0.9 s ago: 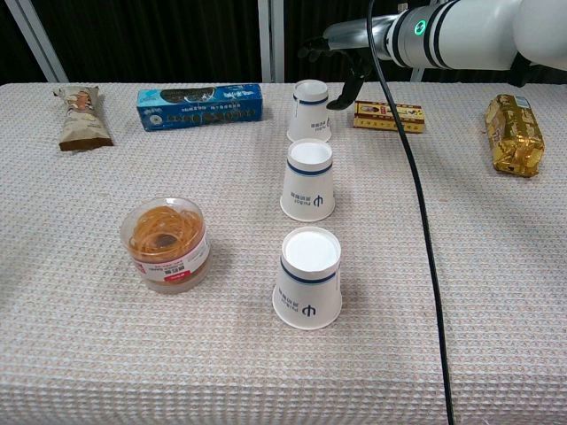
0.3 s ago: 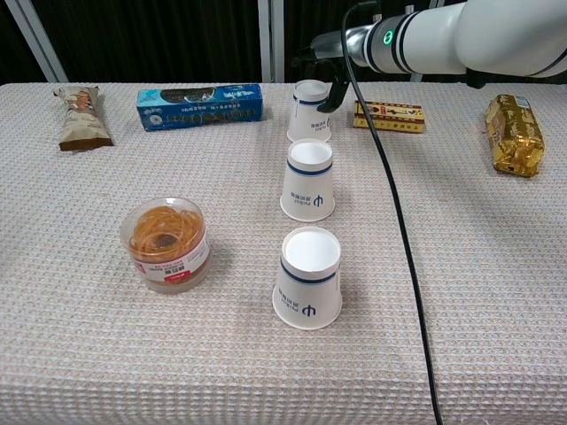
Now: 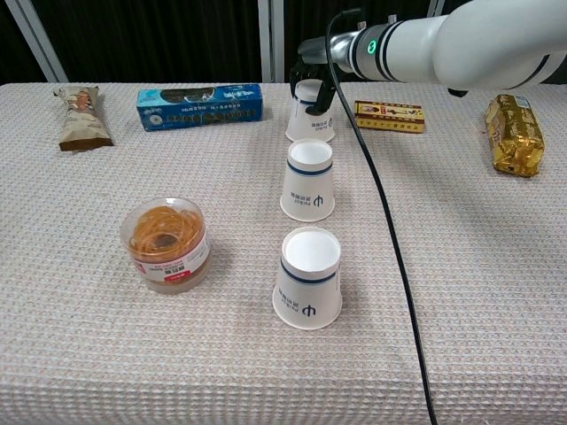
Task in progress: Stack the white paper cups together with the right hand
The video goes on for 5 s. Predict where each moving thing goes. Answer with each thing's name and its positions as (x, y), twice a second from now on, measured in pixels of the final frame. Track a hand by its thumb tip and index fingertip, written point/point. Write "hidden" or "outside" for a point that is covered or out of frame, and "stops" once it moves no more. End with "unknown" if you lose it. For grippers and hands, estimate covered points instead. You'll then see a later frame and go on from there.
white paper cup: (310, 112) (323, 83) (352, 107) (313, 124) (309, 153) (307, 170) stops
white paper cup: (307, 279) (307, 279) (307, 279) (307, 279) (307, 279) (307, 279) (307, 279) (305, 224) (303, 87) (315, 98) (304, 127)
five-fingered robot hand: (307, 112)/(293, 93) (327, 82)/(306, 51) (363, 107)/(327, 86) (322, 127)/(287, 105) (333, 141)/(274, 98) (365, 193)/(277, 127) (382, 270)/(276, 198) (344, 227)/(262, 179) (330, 81)/(283, 46) (339, 90)/(296, 59) (324, 120)/(282, 93)

